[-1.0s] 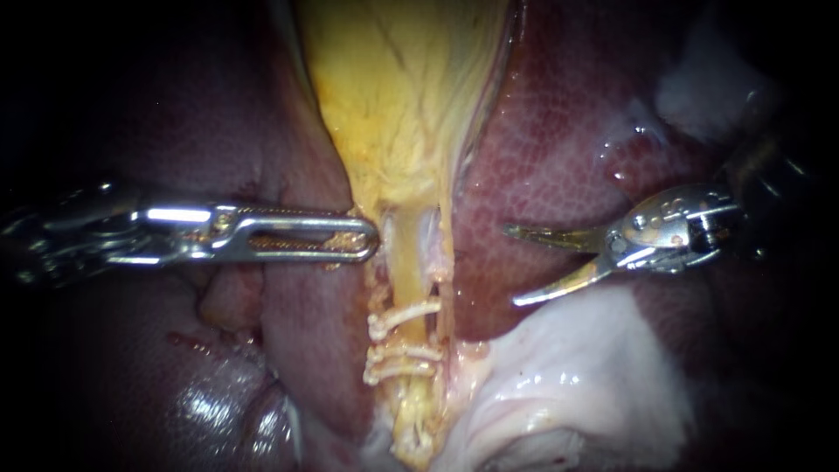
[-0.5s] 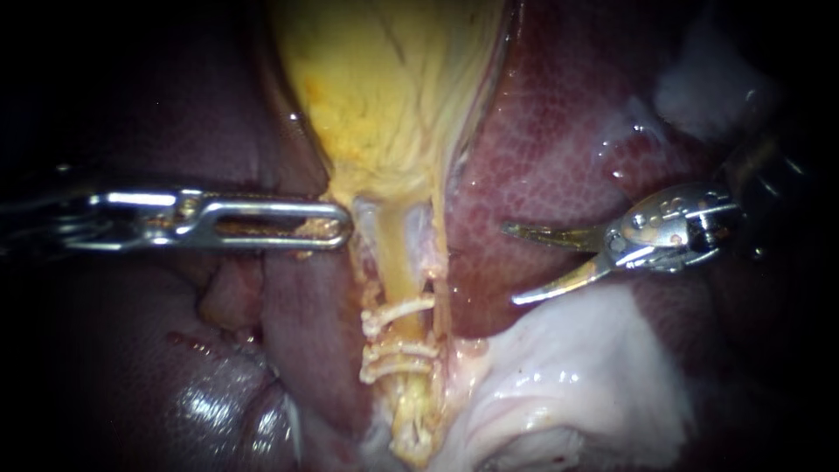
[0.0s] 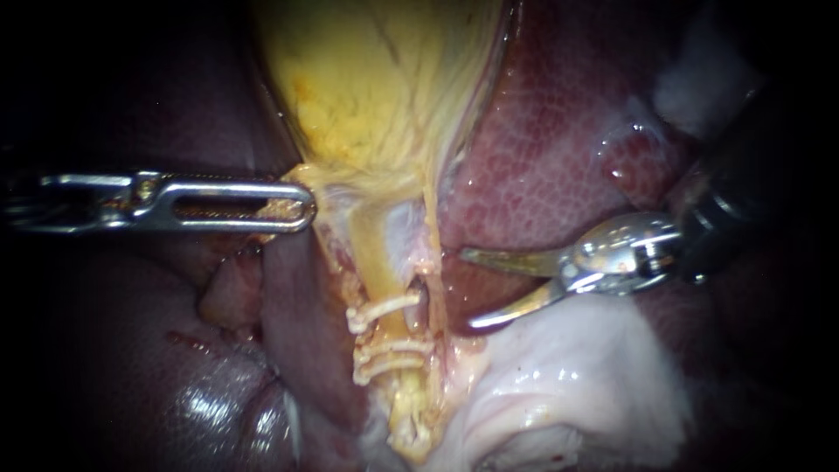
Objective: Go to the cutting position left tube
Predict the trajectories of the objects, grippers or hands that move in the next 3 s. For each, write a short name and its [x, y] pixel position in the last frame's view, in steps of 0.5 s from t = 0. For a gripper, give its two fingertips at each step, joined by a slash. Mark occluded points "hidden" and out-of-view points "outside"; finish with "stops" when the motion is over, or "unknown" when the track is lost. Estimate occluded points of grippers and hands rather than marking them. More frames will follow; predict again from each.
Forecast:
left gripper: [315, 205]/[312, 212] [313, 204]/[310, 211] [313, 203]/[310, 211] [313, 199]/[311, 206] [318, 193]/[316, 201] [326, 190]/[324, 198] [333, 187]/[330, 195]
right gripper: [459, 254]/[468, 325] [425, 292]/[426, 353] [403, 310]/[392, 363] [393, 316]/[371, 363] [383, 320]/[356, 365] [370, 321]/[339, 365] [359, 323]/[325, 366]

